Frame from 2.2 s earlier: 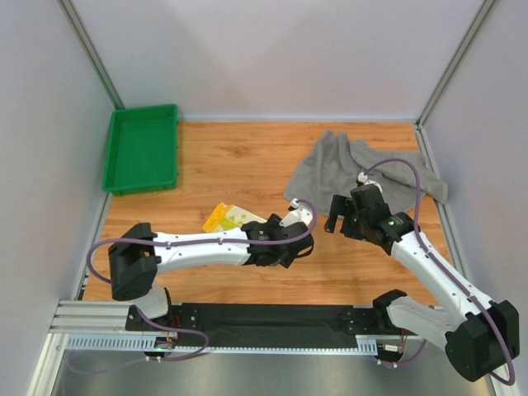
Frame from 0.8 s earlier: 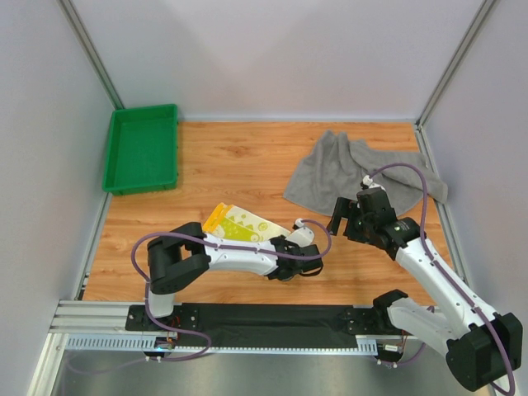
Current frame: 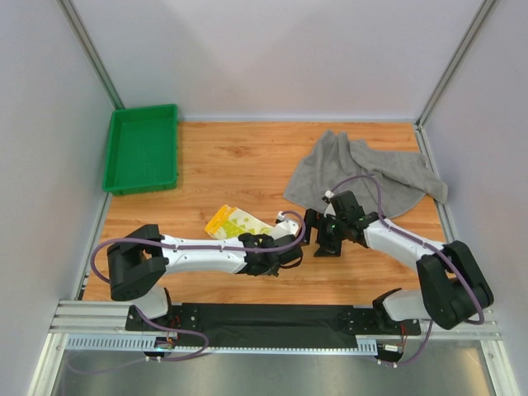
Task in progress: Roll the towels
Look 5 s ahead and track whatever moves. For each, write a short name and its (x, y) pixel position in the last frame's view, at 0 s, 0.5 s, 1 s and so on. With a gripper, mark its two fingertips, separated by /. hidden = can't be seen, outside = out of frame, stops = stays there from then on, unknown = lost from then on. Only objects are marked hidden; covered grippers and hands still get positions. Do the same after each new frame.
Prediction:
robot's left gripper: (270, 262)/(270, 262) (270, 265)/(270, 265) (269, 264)/(269, 264) (270, 267)/(270, 267) (272, 260)/(272, 260) (258, 264)/(258, 264) (252, 260)/(252, 260) (252, 261)/(252, 261) (253, 260)/(253, 260) (249, 259)/(257, 258) (241, 241)/(256, 243)
robot's right gripper: (293, 246)/(314, 254) (276, 243)/(293, 251) (282, 246)/(283, 246) (298, 235)/(304, 236) (317, 222)/(327, 224) (304, 228)/(311, 229) (279, 238)/(282, 238) (266, 251)/(267, 251) (265, 245)/(266, 245) (269, 235)/(270, 235) (266, 237)/(267, 237)

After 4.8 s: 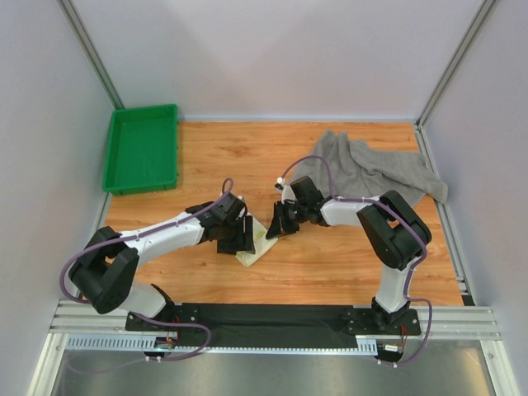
yellow and white patterned towel: (243, 236) (243, 235) (242, 233) (237, 233) (234, 233) (234, 234) (238, 236) (247, 241) (248, 246) (248, 249) (246, 250)
robot's left gripper: (237, 253)/(254, 251) (257, 239)/(265, 242) (247, 252)/(258, 257) (239, 258)/(255, 265) (241, 258)/(254, 264) (246, 258)/(247, 259) (249, 261)/(250, 262) (258, 268)/(259, 268) (265, 273)/(265, 273) stops
robot's right gripper: (267, 236)/(268, 236) (265, 238)/(265, 238) (264, 237)/(265, 237) (262, 236)/(262, 236) (259, 233)/(260, 233) (259, 232)/(260, 232) (271, 230)/(282, 229) (285, 238)/(304, 238) (278, 249)/(294, 250) (273, 247)/(288, 248) (264, 257)/(275, 258)

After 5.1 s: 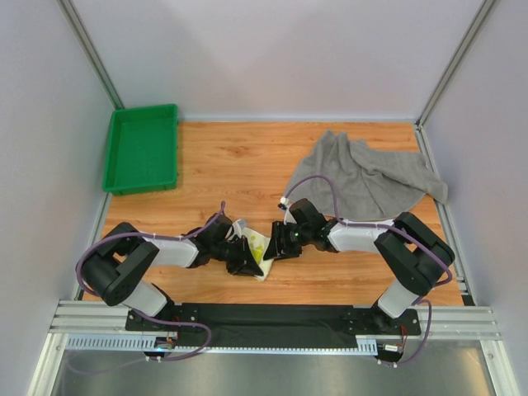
robot's left gripper: (262, 274)/(262, 274) (248, 268)/(262, 265) (259, 259)/(269, 263) (257, 268)/(269, 273) (259, 269)/(269, 274) (261, 271)/(261, 271) (256, 275)/(256, 275) (255, 274)/(255, 274) (253, 278)/(253, 278) stops
robot's right gripper: (264, 257)/(272, 258) (268, 256)/(269, 256) (267, 257)/(269, 257) (267, 257)/(269, 257) (268, 259)/(269, 259) (265, 256)/(272, 256) (273, 249)/(275, 249) (273, 250)/(282, 250) (284, 236)/(300, 238) (279, 255)/(290, 256) (265, 261)/(276, 261)

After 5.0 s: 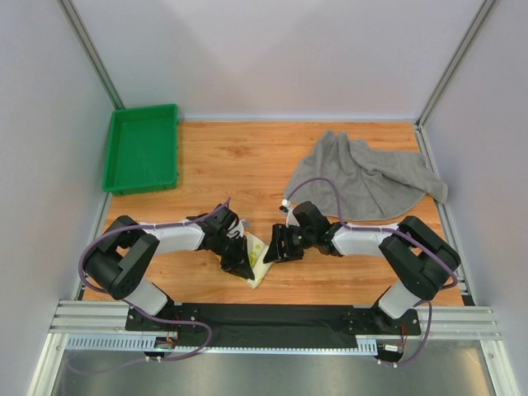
yellow and white patterned towel: (247, 257) (247, 257) (247, 256) (248, 256) (248, 256) (249, 256) (250, 256) (256, 258) stops
robot's left gripper: (253, 278)/(253, 278) (251, 278)/(253, 277) (237, 262)/(250, 263) (247, 269)/(257, 274) (245, 275)/(258, 283) (245, 274)/(256, 281) (249, 276)/(250, 277) (259, 278)/(260, 279) (267, 273)/(268, 273) stops
robot's right gripper: (264, 260)/(275, 260) (265, 261)/(269, 261) (264, 259)/(266, 259) (264, 259)/(266, 259) (264, 260)/(266, 260) (264, 261)/(266, 261) (264, 260)/(271, 260) (290, 246)/(301, 247) (289, 250)/(300, 251) (280, 254)/(292, 255) (275, 256)/(286, 258)

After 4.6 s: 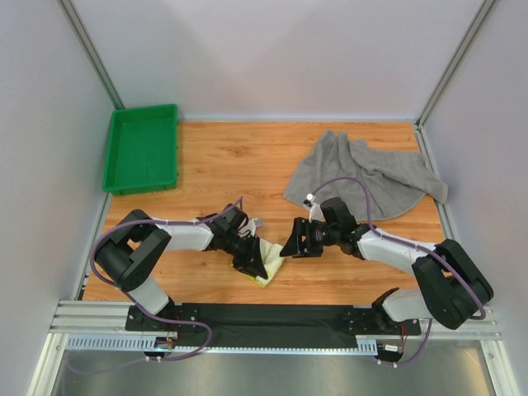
robot's left gripper: (265, 278)/(266, 277) (265, 276)/(266, 275) (266, 276)/(267, 276) (252, 269)/(262, 267) (260, 260)/(271, 264) (262, 274)/(271, 279) (256, 274)/(267, 280) (252, 271)/(268, 281) (264, 269)/(279, 281) (260, 276)/(274, 287) (260, 274)/(268, 281)
robot's right gripper: (280, 254)/(292, 255) (275, 256)/(286, 258) (272, 258)/(276, 258) stops

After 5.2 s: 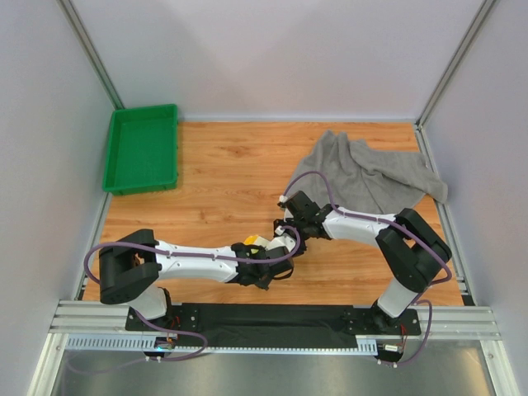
robot's left gripper: (262, 275)/(264, 277) (261, 276)/(263, 278) (265, 280)/(268, 281) (263, 279)/(265, 279) (262, 279)/(263, 278) (260, 279)/(262, 278) (259, 279)/(262, 277) (246, 262)/(259, 263) (255, 272)/(267, 278) stops
robot's right gripper: (271, 259)/(279, 259) (270, 255)/(282, 256) (280, 244)/(298, 245) (283, 240)/(300, 242) (274, 251)/(289, 253) (268, 258)/(282, 259) (269, 259)/(272, 260) stops

